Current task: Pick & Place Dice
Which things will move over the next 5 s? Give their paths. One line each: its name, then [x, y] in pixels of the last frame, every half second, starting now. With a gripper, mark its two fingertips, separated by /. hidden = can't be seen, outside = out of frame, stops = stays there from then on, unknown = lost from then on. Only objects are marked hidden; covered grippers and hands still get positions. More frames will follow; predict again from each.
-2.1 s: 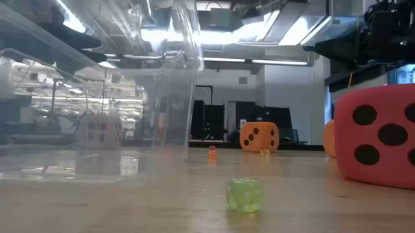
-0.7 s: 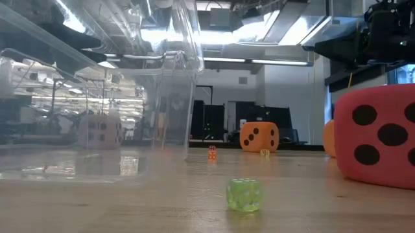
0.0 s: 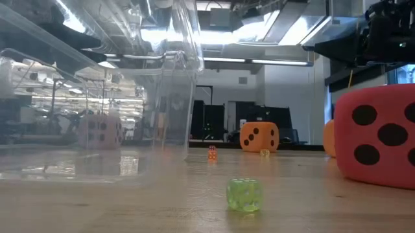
robot's left gripper: [105, 67]/[100, 57] [106, 66]/[102, 55] [106, 39]/[102, 20] [105, 32]/[101, 9] [112, 13]/outside outside outside [137, 6]/outside [139, 15]/outside [139, 21]/[144, 4] [139, 21]/[144, 4]
robot's right gripper: [313, 47]/[313, 49] [314, 43]/[313, 49] [314, 39]/[313, 48] [315, 37]/[314, 45] outside/[317, 11] [325, 4]/[322, 17] [328, 28]/[321, 41] [341, 72]/[322, 74] [347, 82]/[332, 84] [355, 105]/[338, 101] [340, 107]/[353, 105]

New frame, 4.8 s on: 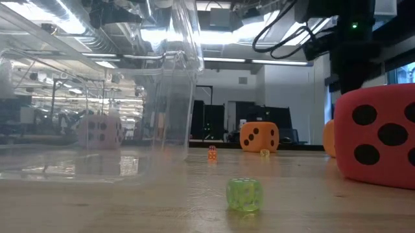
large orange foam die: [346, 138] [346, 138] [346, 138] [346, 138] [346, 137] [347, 137] [348, 137] [349, 136] [353, 133] [350, 129] [330, 111]
robot's right gripper: [346, 104]/[344, 101] [324, 111]/[341, 109] [322, 111]/[338, 108] [327, 114]/[341, 109] [336, 135]/[347, 121] [344, 146]/[350, 127] [346, 141]/[350, 130] [347, 138]/[350, 129] [351, 125]/[353, 123] [347, 114]/[348, 114] [328, 89]/[329, 90]

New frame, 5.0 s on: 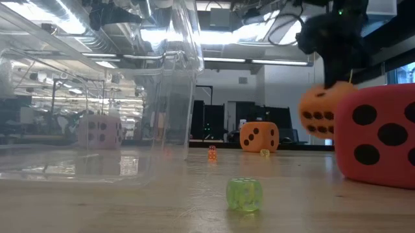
large orange foam die: [330, 111] [277, 68] [245, 46] [213, 24] [182, 1] [169, 12] [157, 22] [147, 29] [144, 53] [148, 59] [151, 62]
robot's left gripper: [139, 21]/[145, 2] [139, 22]/[144, 2] [137, 27]/[143, 9] [139, 30]/[145, 13] [142, 32]/[148, 14] [143, 32]/[148, 13] stops
robot's right gripper: [328, 89]/[329, 90] [284, 51]/[284, 52] [251, 2]/[251, 3] outside outside [188, 7]/[188, 7] [187, 7]/[187, 7] [179, 12]/[179, 12] [176, 34]/[176, 34] [180, 39]/[180, 39] [183, 43]/[183, 43]

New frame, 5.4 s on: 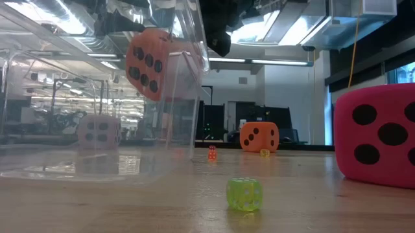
large orange foam die: [153, 65] [135, 99] [110, 117] [114, 123] [116, 125] stops
robot's left gripper: [144, 31]/[149, 10] [144, 31]/[149, 10] [144, 31]/[149, 10] [145, 26]/[149, 3] [145, 25]/[148, 1] [145, 19]/outside [142, 13]/outside [141, 21]/outside stops
robot's right gripper: [182, 43]/[182, 43] [180, 36]/[182, 49] [178, 31]/[185, 57] [199, 23]/[206, 43] [275, 48]/[277, 55] [287, 80]/[299, 92] [270, 122]/[287, 129] [247, 129]/[268, 133] [251, 141]/[271, 145] [253, 145]/[270, 148] [256, 156]/[273, 157]

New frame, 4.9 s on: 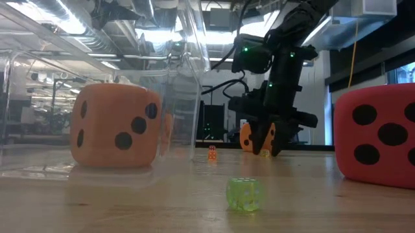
small yellow die: [265, 153] [265, 153] [264, 144] [263, 109] [267, 43] hidden hidden hidden hidden hidden hidden
robot's left gripper: [141, 20]/outside [141, 20]/outside [141, 20]/outside [151, 18]/outside outside outside outside outside outside outside outside
robot's right gripper: [256, 156]/[273, 157] [261, 157]/[271, 157] [260, 156]/[263, 156] [257, 110]/[260, 112] [263, 23]/[265, 28] outside outside outside outside outside outside

